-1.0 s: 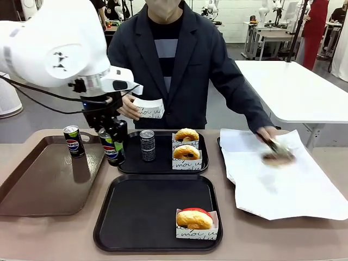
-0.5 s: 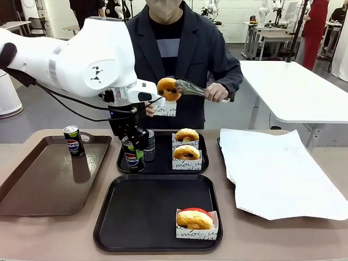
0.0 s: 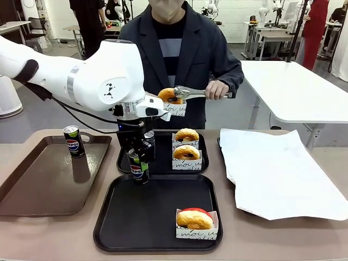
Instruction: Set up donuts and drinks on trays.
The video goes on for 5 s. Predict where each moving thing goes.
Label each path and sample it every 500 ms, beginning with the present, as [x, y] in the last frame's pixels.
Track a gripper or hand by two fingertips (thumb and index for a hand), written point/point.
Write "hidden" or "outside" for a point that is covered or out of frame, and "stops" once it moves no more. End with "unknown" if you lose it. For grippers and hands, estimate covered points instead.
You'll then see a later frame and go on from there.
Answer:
black and lime Pepsi can: [139, 166] [115, 175] [47, 184] [50, 182] [62, 183] [89, 186] [116, 189] [127, 191] stops
golden donut: [171, 98] [185, 118] [189, 177] [188, 183] [188, 187] stops
white printed paper box: [171, 108] [188, 128] [190, 186] [190, 190] stops
metal tongs: [202, 93] [217, 85] [229, 85] [225, 90] [220, 93] [212, 94] [205, 94] [204, 95] [208, 97] [212, 98] [212, 98]
hand on the left: [160, 99]/[165, 110] [175, 116]/[176, 128] [178, 157]/[173, 170] [169, 111]/[165, 120] [164, 84]/[160, 90] outside outside outside outside outside outside
hand on the right: [207, 90]/[208, 98] [225, 89]/[224, 99] [234, 92]/[228, 101] [229, 98]/[220, 106] [223, 102]/[212, 109] [216, 102]/[205, 110] [209, 103]/[198, 110] [209, 103]/[197, 111] [213, 104]/[201, 112] [216, 104]/[204, 113] [217, 104]/[205, 113]
robot's left gripper: [145, 168]/[134, 161] [128, 176]/[119, 168] [50, 186]/[41, 174] [50, 186]/[41, 174] [76, 180]/[67, 168] [116, 184]/[107, 174] [131, 192]/[122, 182] [133, 196]/[124, 186] [136, 195]/[122, 182] [136, 180]/[119, 165] [123, 178]/[106, 160]

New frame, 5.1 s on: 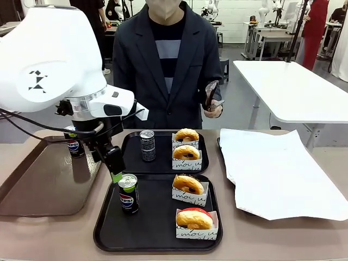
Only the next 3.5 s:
robot's left gripper: [119, 180]/[103, 161] [119, 180]/[102, 161] [115, 173]/[97, 157] [53, 135]/[33, 140] [7, 133]/outside [8, 154]/[4, 174] [8, 156]/[2, 177] [8, 156]/[2, 177]

